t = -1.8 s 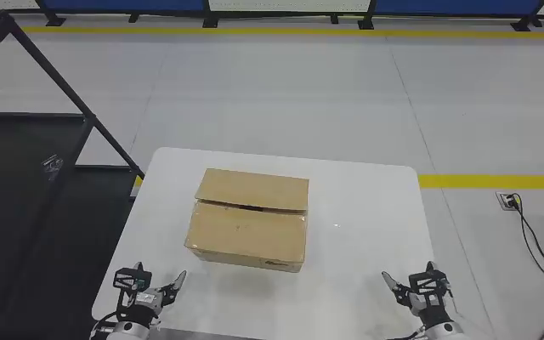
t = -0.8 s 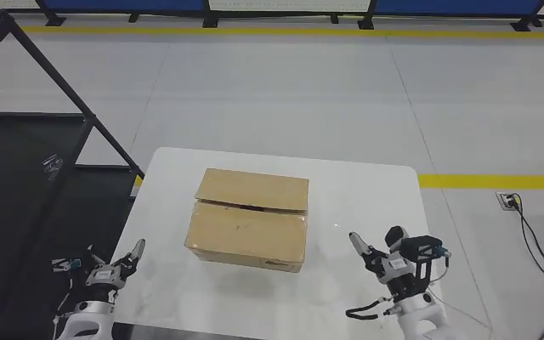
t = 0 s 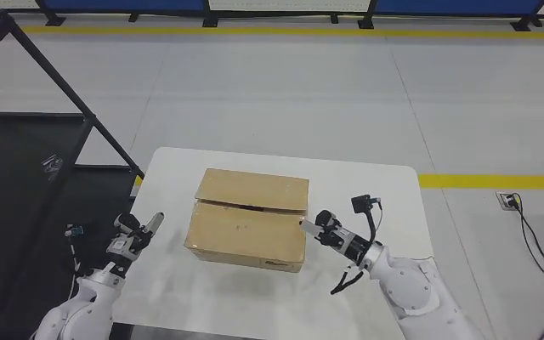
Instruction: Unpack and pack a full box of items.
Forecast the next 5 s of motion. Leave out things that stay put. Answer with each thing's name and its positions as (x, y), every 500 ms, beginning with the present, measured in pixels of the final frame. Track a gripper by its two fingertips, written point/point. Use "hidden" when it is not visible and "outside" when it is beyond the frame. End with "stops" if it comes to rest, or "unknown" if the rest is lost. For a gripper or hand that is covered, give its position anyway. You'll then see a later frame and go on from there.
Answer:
brown cardboard box: (248, 220) (248, 220) (246, 224) (244, 232) (244, 236) (244, 236) (244, 236) (244, 236) (245, 232) (246, 227) (246, 226)
robot's left gripper: (127, 217)/(162, 215) (123, 222)/(155, 218) (129, 220)/(161, 218) (139, 227)/(178, 241) (147, 246)/(185, 274) (147, 245)/(185, 274) (151, 248)/(190, 278) (154, 250)/(193, 283) (163, 252)/(201, 289) stops
robot's right gripper: (300, 224)/(319, 216) (293, 218)/(306, 213) (304, 268)/(297, 234) (289, 334)/(289, 279) (277, 291)/(283, 252) (277, 280)/(282, 247) (285, 212)/(283, 230) (290, 183)/(289, 205) (280, 153)/(296, 173) (279, 153)/(296, 174) (287, 124)/(302, 153)

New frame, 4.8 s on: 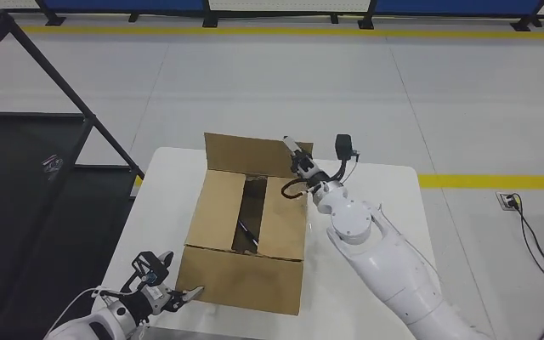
robot's left gripper: (167, 251)/(204, 289) (172, 258)/(208, 297) (179, 260)/(213, 301) (144, 245)/(187, 274) (121, 247)/(166, 264) (113, 246)/(159, 257) (118, 246)/(165, 261) (136, 242)/(183, 261) (148, 230)/(197, 246) (158, 225)/(206, 243) (136, 221)/(186, 230)
robot's right gripper: (286, 136)/(298, 163) (286, 126)/(300, 157) (285, 134)/(301, 166) (262, 129)/(273, 154) (251, 142)/(270, 162) (219, 189)/(247, 198) (217, 179)/(239, 197) (212, 161)/(231, 180) (191, 161)/(217, 173) (190, 162)/(218, 172) (194, 161)/(222, 170)

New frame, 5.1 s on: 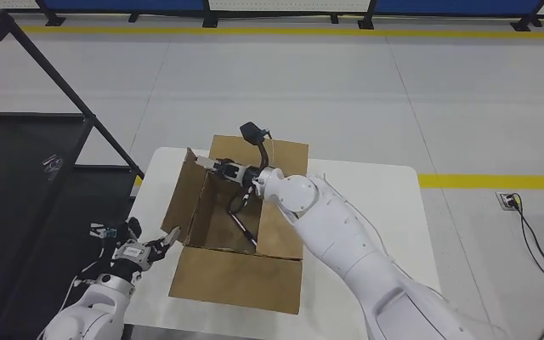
robot's left gripper: (130, 221)/(180, 228) (111, 225)/(162, 228) (101, 229)/(151, 229) (97, 233)/(147, 231) (115, 239)/(163, 240) (105, 230)/(154, 229) (85, 223)/(147, 239) (126, 227)/(183, 254) (132, 224)/(186, 253) (133, 218)/(184, 243) (142, 209)/(193, 231)
robot's right gripper: (197, 159)/(225, 168) (209, 150)/(238, 158) (218, 152)/(248, 159) (227, 144)/(256, 153) (244, 141)/(266, 148) (248, 142)/(269, 148) (267, 169)/(289, 156) (280, 191)/(300, 168) (277, 212)/(321, 176) (285, 229)/(332, 189) (321, 246)/(359, 210)

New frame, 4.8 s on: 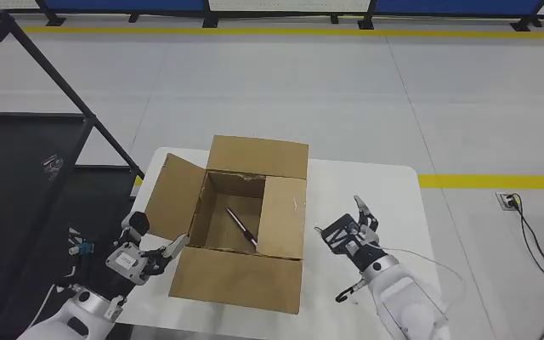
robot's left gripper: (137, 214)/(189, 237) (150, 205)/(202, 226) stops
robot's right gripper: (312, 231)/(359, 196) (317, 251)/(351, 214) (298, 246)/(330, 211) (293, 229)/(330, 202) (309, 212)/(353, 193) (327, 208)/(375, 195) (343, 204)/(394, 196) (318, 234)/(354, 203) (301, 231)/(338, 206) (293, 215)/(334, 197) (307, 203)/(351, 192)

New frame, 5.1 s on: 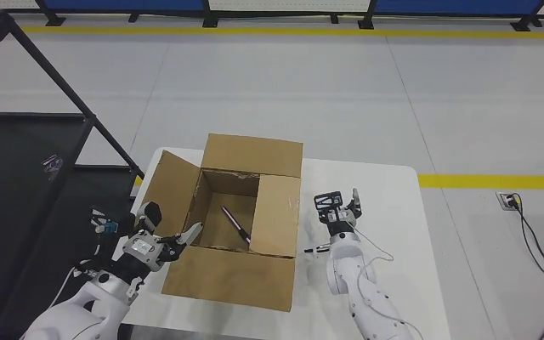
robot's left gripper: (150, 205)/(203, 226) (150, 205)/(203, 226) (150, 205)/(203, 226) (150, 205)/(203, 226) (150, 205)/(203, 226) (151, 206)/(203, 226) (194, 211)/(241, 237) (209, 219)/(249, 239) (241, 223)/(268, 224) (256, 215)/(279, 215) (261, 210)/(284, 219)
robot's right gripper: (313, 201)/(359, 192) (340, 198)/(392, 196) (359, 200)/(414, 200) (371, 206)/(424, 209) (374, 210)/(427, 211) (369, 216)/(420, 216) (349, 217)/(399, 205) (346, 213)/(398, 201) (359, 215)/(410, 207) (363, 218)/(415, 212) (363, 217)/(415, 212)

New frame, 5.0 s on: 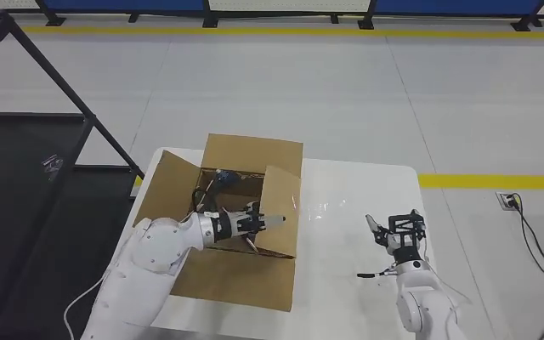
robot's left gripper: (261, 210)/(284, 219) (283, 204)/(311, 223) (305, 210)/(337, 228) (309, 213)/(342, 231) (288, 192)/(319, 215) (154, 202)/(166, 216) (140, 212)/(149, 226) (117, 208)/(119, 212) (111, 212)/(107, 214) (136, 211)/(140, 216) (151, 215)/(158, 220)
robot's right gripper: (363, 217)/(415, 212) (372, 220)/(423, 218) (383, 223)/(435, 225) (386, 223)/(436, 227) (377, 212)/(434, 210) (294, 208)/(347, 176) (279, 213)/(328, 176) (238, 216)/(270, 173) (245, 224)/(274, 184) (244, 231)/(271, 194) (249, 233)/(279, 201)

